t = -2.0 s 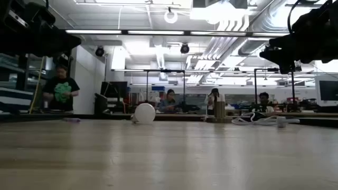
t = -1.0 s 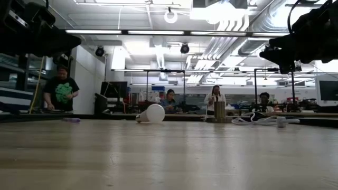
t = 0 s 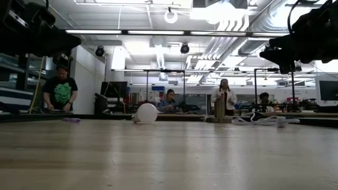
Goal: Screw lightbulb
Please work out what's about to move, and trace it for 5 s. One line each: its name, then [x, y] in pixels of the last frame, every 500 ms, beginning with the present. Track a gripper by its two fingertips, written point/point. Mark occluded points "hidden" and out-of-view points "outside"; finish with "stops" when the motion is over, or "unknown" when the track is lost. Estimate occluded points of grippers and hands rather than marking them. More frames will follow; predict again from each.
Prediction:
robot's left gripper: [80, 40]/[80, 40] [80, 40]/[80, 40] [80, 40]/[80, 40] [80, 40]/[80, 40] [80, 40]/[80, 40] [80, 40]/[80, 40] [80, 40]/[80, 40] [80, 40]/[80, 40] [81, 41]/[81, 41] outside outside

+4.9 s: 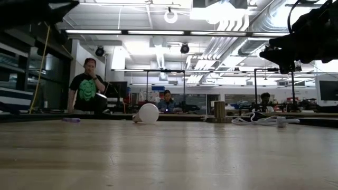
robot's left gripper: [79, 0]/[79, 0] outside outside outside [124, 0]/outside [116, 19]/[121, 10] [114, 21]/[120, 13] stops
robot's right gripper: [268, 44]/[260, 54] [268, 44]/[260, 54] [267, 23]/[259, 38] [247, 3]/[245, 18] [212, 61]/[221, 66] [217, 93]/[218, 93] [219, 97]/[227, 98] [222, 104]/[230, 104] [218, 107]/[225, 108] [221, 110]/[224, 110] [222, 108]/[223, 108]

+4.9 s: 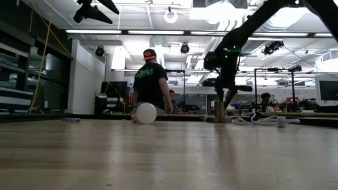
white light bulb: [145, 113] [147, 113] [149, 114] [149, 114] [148, 114] [148, 113] [149, 114] [150, 114] [153, 115] [154, 98] [152, 73]
brass lamp base: [219, 113] [214, 95] [192, 69] [193, 86] [197, 102] [200, 114] stops
white power cord with plug: [264, 120] [264, 120] [249, 119] [247, 120] [249, 121] stops
robot's left gripper: [113, 22]/[119, 14] [113, 22]/[119, 14] [113, 23]/[119, 15] [112, 23]/[118, 16] [109, 27]/[115, 20] [110, 27]/[115, 20] [132, 60]/[133, 55] [148, 103]/[143, 104] [149, 115]/[143, 115] [151, 122]/[147, 122] [149, 84]/[146, 81]
robot's right gripper: [221, 110]/[223, 110] [219, 93]/[220, 94] [193, 62]/[193, 62] [193, 70]/[193, 71] [196, 92]/[195, 94] [193, 71]/[191, 77] [191, 51]/[191, 56] [197, 29]/[198, 37] [195, 22]/[195, 30] [195, 23]/[195, 31] [199, 20]/[200, 26]

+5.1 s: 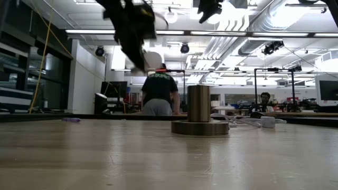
white light bulb: [148, 62] [143, 19] [144, 16] [145, 14] [149, 11] [157, 8] [158, 7] [158, 7] [158, 6] [171, 6] [192, 6]
robot's left gripper: [147, 72]/[145, 70] [143, 31]/[142, 28] [144, 28]/[143, 25] [144, 28]/[143, 25] [153, 18]/[152, 14] [160, 20]/[159, 17] [161, 16]/[161, 14] [160, 17]/[160, 15] [160, 18]/[160, 15] [155, 19]/[155, 18] [129, 32]/[128, 28]
robot's right gripper: [195, 16]/[197, 23] outside/[181, 10] outside/[178, 6] outside/[176, 1] outside/[167, 8] outside/[159, 9] [155, 2]/[158, 15] [156, 4]/[157, 14] [155, 3]/[157, 13] [157, 7]/[158, 14] [197, 7]/[192, 19]

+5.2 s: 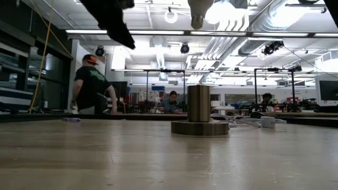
white light bulb: [200, 6] [206, 11] [207, 26] [206, 41] [203, 50] [203, 57] [204, 60] [205, 62] [203, 63] stops
robot's left gripper: [135, 46]/[134, 41] [156, 83]/[153, 81] [175, 97]/[175, 97] [178, 106]/[178, 106] [184, 106]/[184, 106] [187, 118]/[187, 118] stops
robot's right gripper: outside/[196, 13] [213, 7]/[203, 26] [221, 24]/[205, 40] [210, 37]/[202, 49] [204, 46]/[198, 56] [208, 59]/[199, 67] [217, 63]/[201, 70] [214, 67]/[199, 73] [205, 66]/[197, 74] [194, 67]/[199, 75] [191, 68]/[210, 76]

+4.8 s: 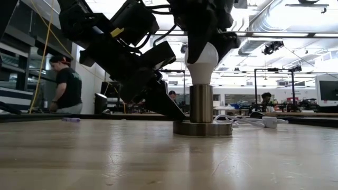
robot's right gripper: [192, 68]/[205, 76] [191, 67]/[216, 75] [192, 67]/[216, 75] [184, 66]/[222, 79] [208, 36]/[229, 64] [236, 46]/[222, 66] [212, 38]/[194, 53] [210, 49]/[191, 62] [209, 53]/[193, 62] [207, 60]/[194, 69] [201, 61]/[198, 68]

